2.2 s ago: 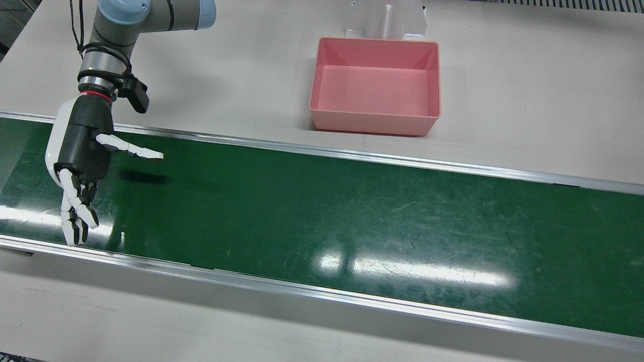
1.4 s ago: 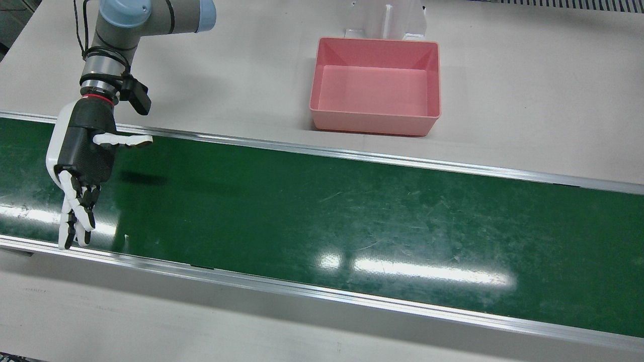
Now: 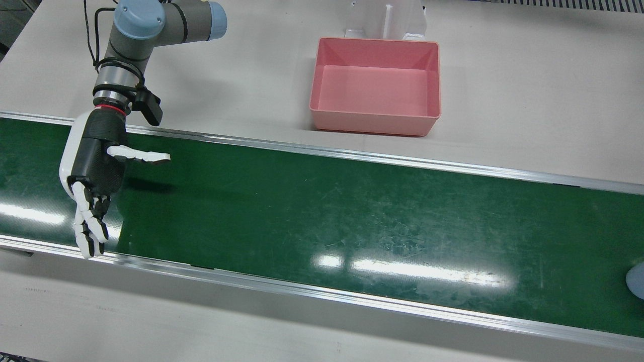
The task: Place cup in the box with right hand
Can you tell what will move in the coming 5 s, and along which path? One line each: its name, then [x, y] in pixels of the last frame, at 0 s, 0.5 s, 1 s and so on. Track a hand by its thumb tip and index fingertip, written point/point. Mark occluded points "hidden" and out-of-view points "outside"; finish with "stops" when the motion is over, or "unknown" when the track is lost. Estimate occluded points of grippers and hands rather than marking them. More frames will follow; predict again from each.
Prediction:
light blue plastic cup: [642, 280] [602, 269] [562, 259] [516, 251] [466, 243] [416, 236] [365, 228] [313, 221] [268, 215] [224, 209] [180, 203]
black and white robot hand: [169, 158]/[106, 241] [173, 162]/[111, 244] [177, 167]/[117, 247] [181, 168]/[122, 248] [185, 167]/[127, 248] [189, 166]/[132, 248] [191, 167]/[135, 247] stops

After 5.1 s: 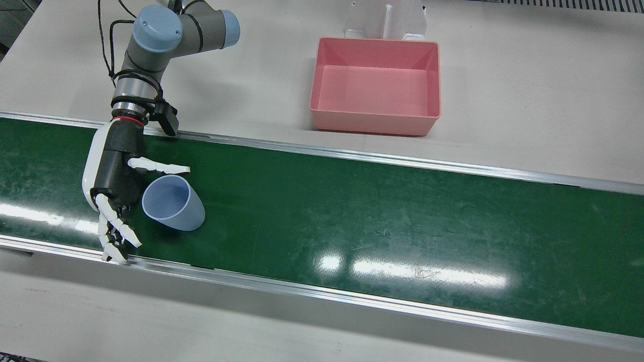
light blue plastic cup: [173, 202] [133, 202] [115, 187] [184, 140] [253, 93] [319, 49] [341, 67] [363, 85] [385, 102] [402, 102] [418, 102]
black and white robot hand: [190, 170]/[140, 245] [166, 191]/[126, 242] [150, 174]/[125, 222] [216, 125]/[198, 174] [281, 77]/[271, 125] [344, 30]/[341, 79] [359, 20]/[359, 76] [374, 10]/[378, 73] [383, 2]/[387, 72] [309, 14]/[292, 98] [243, 24]/[206, 122]

